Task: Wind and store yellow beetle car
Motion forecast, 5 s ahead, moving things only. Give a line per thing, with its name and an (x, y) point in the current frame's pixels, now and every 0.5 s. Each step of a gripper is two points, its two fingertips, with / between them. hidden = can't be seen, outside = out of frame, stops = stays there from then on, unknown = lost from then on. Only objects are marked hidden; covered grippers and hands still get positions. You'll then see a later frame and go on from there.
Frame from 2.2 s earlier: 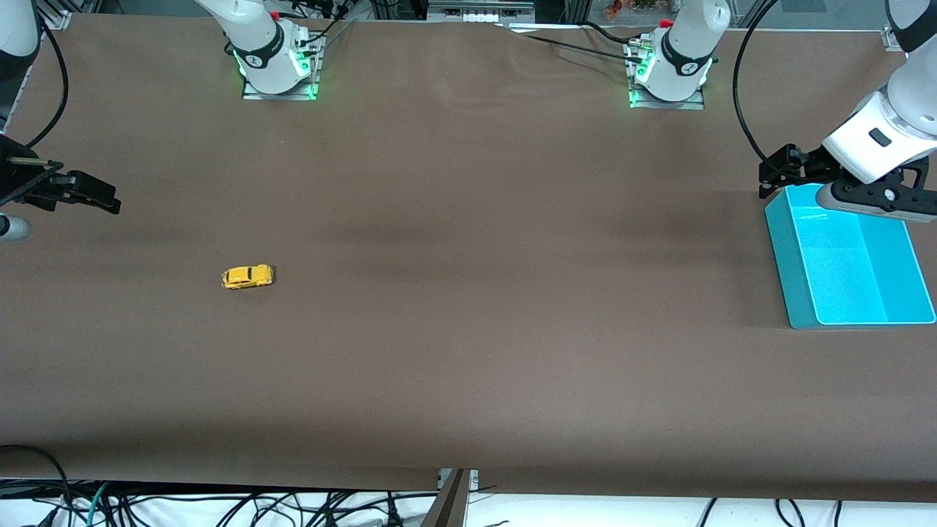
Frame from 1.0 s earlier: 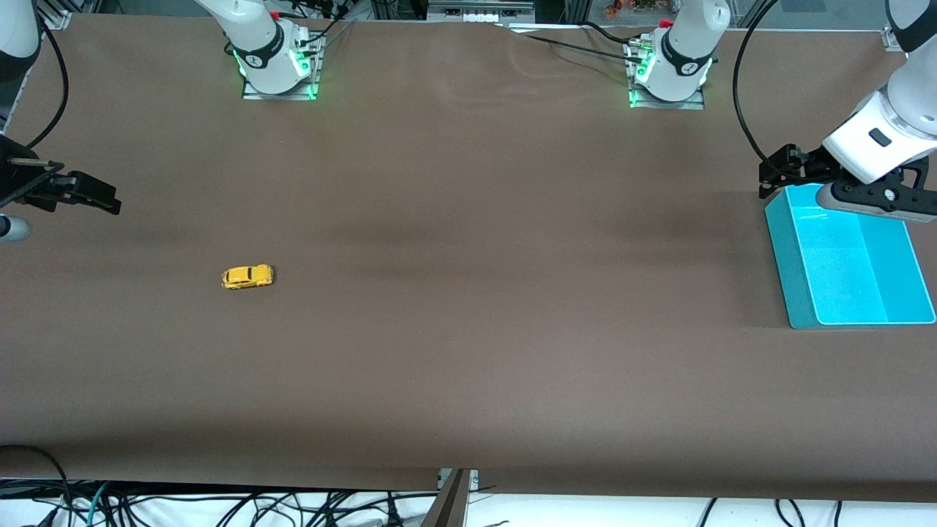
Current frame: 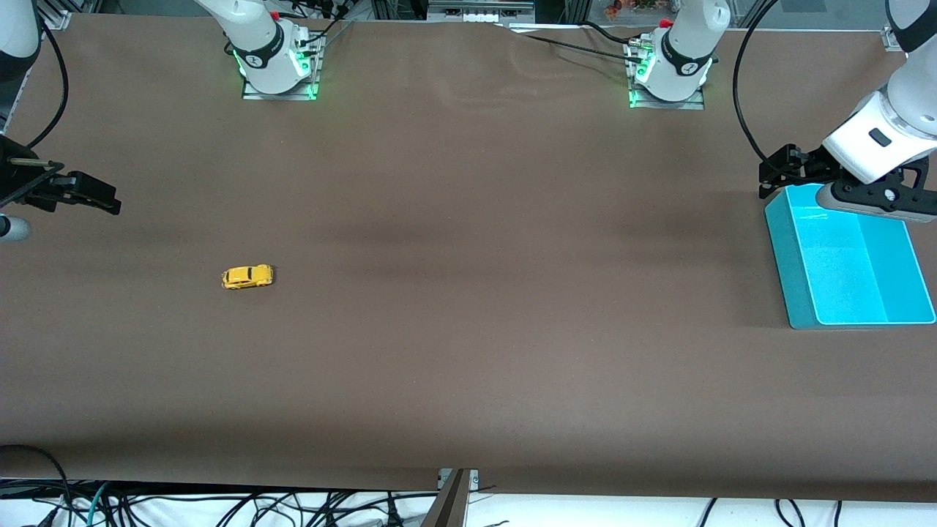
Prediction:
robot's right gripper: (56, 206)/(115, 208) (56, 206)/(115, 208) (64, 207)/(122, 208) (120, 206)/(177, 202) (132, 217)/(185, 199) (167, 267)/(199, 230) (206, 301)/(219, 260) (233, 301)/(238, 263) (241, 296)/(244, 262) (231, 295)/(233, 264) (234, 286)/(235, 271)

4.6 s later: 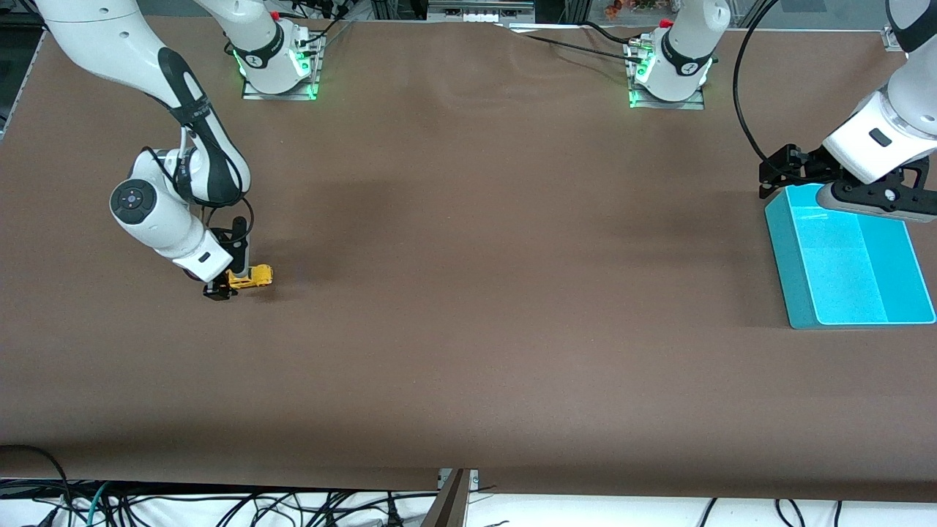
yellow beetle toy car: (247, 277) (245, 277) (236, 278) (202, 280) (168, 281) (260, 285) (440, 292) (627, 298) (746, 301) (757, 302) (757, 302)
robot's left gripper: (764, 193)/(824, 202) (764, 193)/(824, 202) (764, 193)/(824, 202) (764, 193)/(824, 202) (764, 193)/(824, 202) (764, 193)/(824, 202) (764, 193)/(824, 202) (764, 193)/(823, 202) (761, 198)/(819, 207) (757, 197)/(814, 208) (791, 198)/(839, 229)
robot's right gripper: (232, 294)/(233, 265) (234, 286)/(235, 271) (219, 287)/(221, 272) (156, 288)/(159, 273) (148, 289)/(153, 272) (158, 295)/(165, 261) (161, 302)/(170, 267) (156, 308)/(178, 272) (161, 299)/(198, 274) (175, 276)/(219, 268) (120, 252)/(172, 244)

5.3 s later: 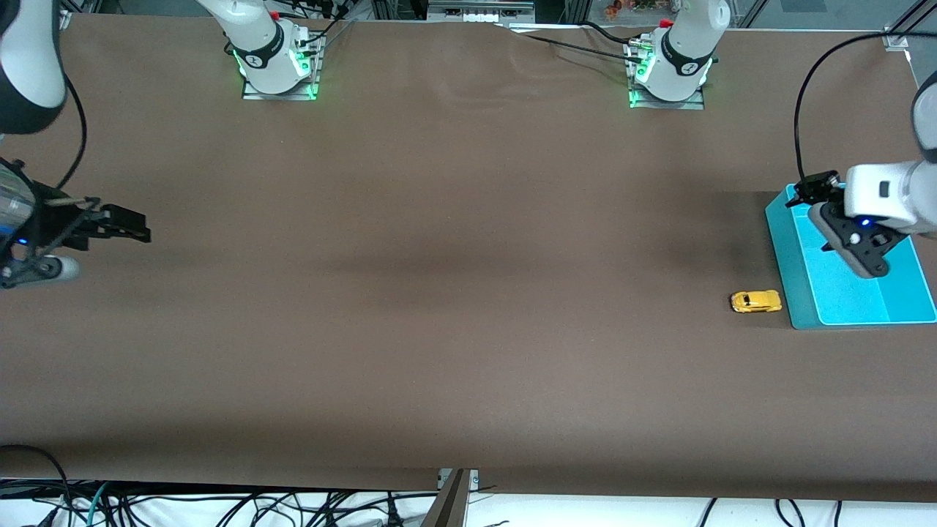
yellow beetle toy car: (757, 302) (757, 302) (757, 302) (753, 302) (765, 284) (796, 262) (831, 257) stops
robot's left gripper: (792, 205)/(825, 245) (783, 268)/(797, 308) (759, 283)/(769, 320) (757, 293)/(762, 313) (754, 279)/(757, 298) (831, 229)/(835, 249) (860, 240)/(863, 259) (835, 249)/(838, 269) (866, 210)/(875, 252) (857, 181)/(883, 223) (822, 182)/(874, 204)
robot's right gripper: (88, 243)/(145, 236) (26, 208)/(90, 205) (44, 197)/(104, 198) stops

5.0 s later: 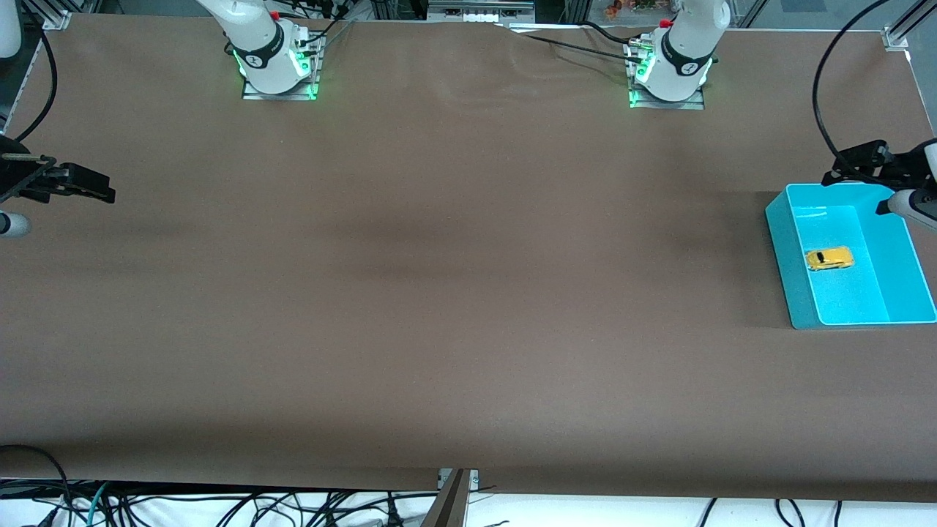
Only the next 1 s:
robot's left gripper: (825, 181)/(876, 205) (765, 186)/(821, 196) (768, 172)/(823, 179)

